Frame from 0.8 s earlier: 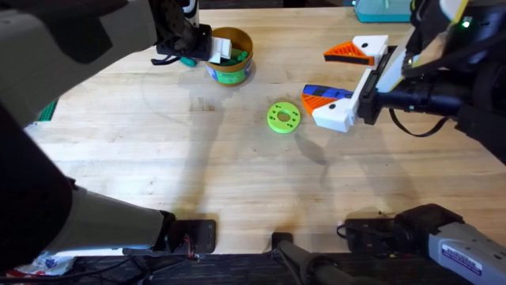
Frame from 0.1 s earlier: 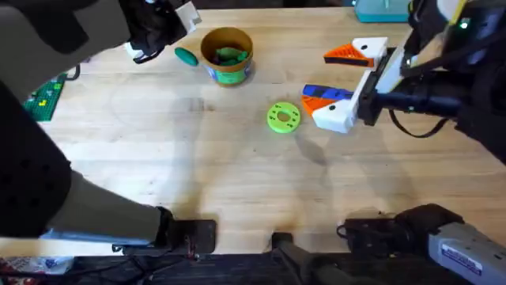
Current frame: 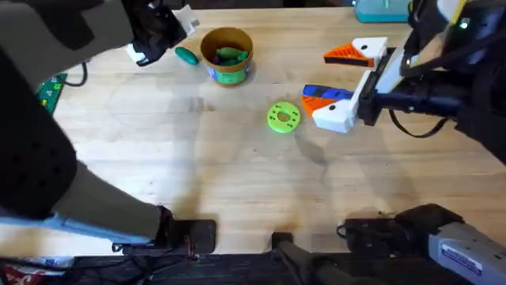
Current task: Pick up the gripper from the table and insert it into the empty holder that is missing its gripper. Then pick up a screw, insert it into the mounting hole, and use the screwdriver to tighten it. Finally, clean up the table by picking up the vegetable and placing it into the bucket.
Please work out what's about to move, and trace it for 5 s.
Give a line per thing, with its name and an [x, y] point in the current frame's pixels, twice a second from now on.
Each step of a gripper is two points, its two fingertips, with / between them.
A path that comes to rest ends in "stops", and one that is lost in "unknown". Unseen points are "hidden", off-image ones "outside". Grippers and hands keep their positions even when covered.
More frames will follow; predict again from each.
dark green toy cucumber: [187, 56] [187, 56] [186, 57] [178, 57] [188, 8] [200, 31] [213, 54] [215, 59] stops
left gripper: [153, 47]/[190, 28] [167, 61]/[197, 44] [174, 58]/[192, 49] [172, 55]/[183, 51] [181, 6]/[194, 3] [181, 16]/[210, 17] [181, 26]/[226, 31] [168, 52]/[219, 59] [159, 68]/[213, 77] stops
right gripper: [302, 96]/[323, 58] [302, 96]/[323, 58] [302, 96]/[323, 58] [302, 96]/[323, 58] [302, 96]/[323, 58] [303, 95]/[326, 59] [303, 94]/[328, 60] [320, 80]/[349, 45] [330, 71]/[363, 36] [330, 71]/[363, 36] [336, 76]/[370, 45]

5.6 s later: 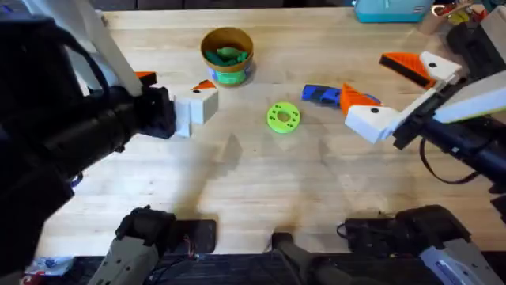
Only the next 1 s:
left gripper: [155, 75]/[208, 80] [150, 78]/[200, 82] [146, 82]/[193, 84]
right gripper: [344, 84]/[381, 58] [353, 88]/[391, 68] [361, 92]/[402, 78]

